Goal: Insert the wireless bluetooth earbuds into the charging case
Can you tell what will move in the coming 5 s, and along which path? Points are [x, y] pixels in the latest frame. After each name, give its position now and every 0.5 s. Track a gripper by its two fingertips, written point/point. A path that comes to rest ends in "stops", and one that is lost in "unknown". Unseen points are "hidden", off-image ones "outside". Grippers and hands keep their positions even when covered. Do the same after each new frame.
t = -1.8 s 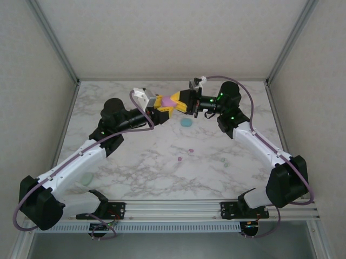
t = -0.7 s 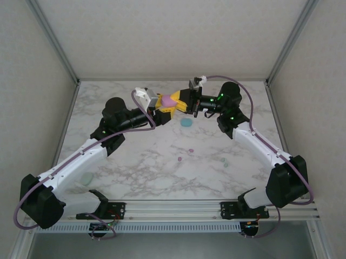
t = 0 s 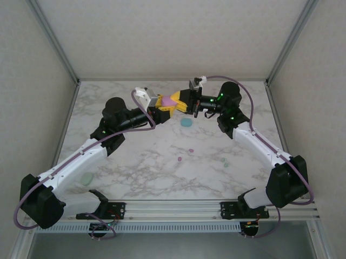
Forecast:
pink charging case: [169, 100] [172, 104] [175, 108] [176, 110] [177, 108] [175, 107] [167, 104] [160, 103] stops
robot's left gripper: [173, 102]/[177, 108] [174, 105]/[178, 111] [179, 111]/[182, 117] [180, 112]/[183, 118] [181, 114]/[183, 120] [179, 112]/[182, 118] [172, 109]/[176, 114] [163, 105]/[167, 111] [163, 108]/[167, 113] stops
robot's right gripper: [172, 99]/[172, 102] [179, 99]/[182, 103] [181, 116]/[189, 111] [181, 117]/[190, 111] [183, 105]/[193, 102] [183, 102]/[194, 100] [206, 114]/[212, 115] [189, 148]/[197, 151] [185, 149]/[193, 154] stops

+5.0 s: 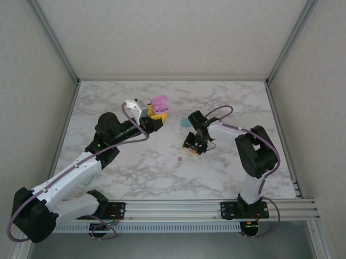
pink charging case: [160, 105] [161, 105] [160, 105] [160, 105] [160, 105] [160, 105] [160, 105] [153, 102] [148, 99] [155, 105] [161, 108]
pink earbud: [191, 150] [190, 150] [191, 150] [191, 150] [191, 151] [191, 151] [190, 150] [182, 136] [175, 121] [173, 113] [171, 113]
robot's left gripper: [163, 109]/[168, 114] [164, 109]/[168, 115] [163, 110]/[168, 115] [163, 110]/[168, 115] [163, 110]/[168, 115] [163, 110]/[168, 115] [163, 110]/[168, 115] [158, 107]/[163, 112] [150, 103]/[155, 107] [157, 108]/[162, 114] [164, 111]/[168, 118]
robot's right gripper: [186, 148]/[193, 152] [186, 145]/[192, 147] [188, 147]/[194, 147] [188, 149]/[193, 148] [188, 149]/[193, 148] [189, 150]/[193, 149] [190, 150]/[193, 149] [184, 135]/[186, 136] [174, 119]/[175, 121] [175, 108]/[175, 109] [170, 109]/[171, 110]

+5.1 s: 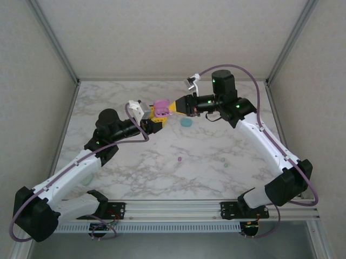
pink charging case: [162, 108] [163, 109] [164, 109] [165, 109] [165, 109] [165, 108] [165, 107] [159, 104] [153, 102] stops
pink earbud: [170, 113] [170, 112] [170, 112] [170, 112] [171, 111] [170, 111] [169, 110] [164, 107] [157, 104] stops
robot's left gripper: [165, 112]/[169, 118] [167, 112]/[171, 118] [168, 113]/[171, 119] [168, 113]/[172, 119] [168, 112]/[172, 119] [169, 112]/[173, 118] [169, 112]/[172, 118] [161, 107]/[166, 112] [153, 104]/[158, 109] stops
robot's right gripper: [170, 109]/[171, 110] [169, 109]/[170, 109] [169, 108]/[171, 109] [170, 108]/[172, 109] [169, 107]/[172, 109] [169, 107]/[172, 109] [170, 106]/[175, 109] [194, 111]/[200, 113] [181, 154]/[187, 155] [174, 153]/[179, 152] [176, 160]/[181, 159]

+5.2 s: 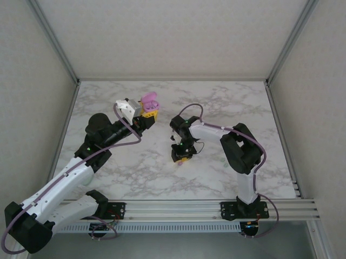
robot's left gripper: [153, 105]/[158, 111] [153, 106]/[158, 111] [148, 105]/[154, 111] [146, 106]/[152, 112] [147, 106]/[153, 112] stops
robot's right gripper: [176, 162]/[181, 161] [178, 163]/[183, 162] [175, 167]/[180, 161] [177, 168]/[179, 161] [179, 170]/[180, 162] [180, 168]/[181, 162] [181, 164]/[183, 160] stops

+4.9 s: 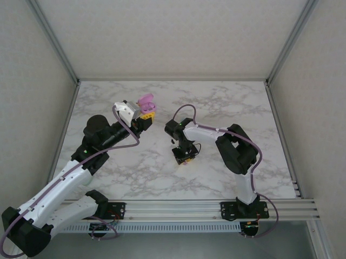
pink charging case: [146, 104] [147, 104] [149, 104] [156, 106] [162, 107] [164, 107] stops
pink earbud: [151, 106] [152, 106] [153, 106] [160, 108] [166, 110] [169, 111] stops
pink earbud: [185, 163] [186, 163] [185, 152] [181, 128] [176, 115] [166, 112] stops
robot's left gripper: [149, 107]/[155, 112] [149, 107]/[155, 112] [150, 107]/[156, 113] [157, 110]/[162, 115] [164, 111]/[168, 117] [167, 111]/[172, 117] stops
robot's right gripper: [182, 163]/[187, 161] [184, 162]/[187, 161] [183, 153]/[185, 153] [181, 126]/[184, 126] [175, 112]/[177, 112] [166, 109]/[167, 109] [164, 107]/[165, 108] stops

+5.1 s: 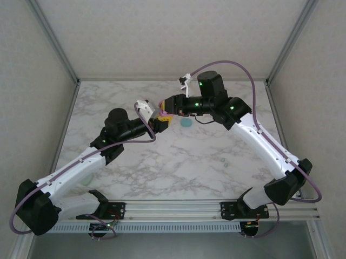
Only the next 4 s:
pink charging case: [167, 108] [166, 107] [168, 108] [170, 109] [172, 110] stops
robot's left gripper: [169, 112]/[174, 118] [169, 111]/[174, 117] [169, 111]/[174, 117] [170, 112]/[175, 118] [175, 113]/[179, 119] [176, 111]/[180, 117] [178, 109]/[182, 115] [178, 108]/[182, 115] [176, 108]/[182, 118]
robot's right gripper: [162, 107]/[166, 108] [162, 106]/[167, 106] [163, 104]/[168, 105] [184, 97]/[193, 99] [173, 95]/[182, 102] [175, 104]/[182, 111] [173, 106]/[175, 113] stops

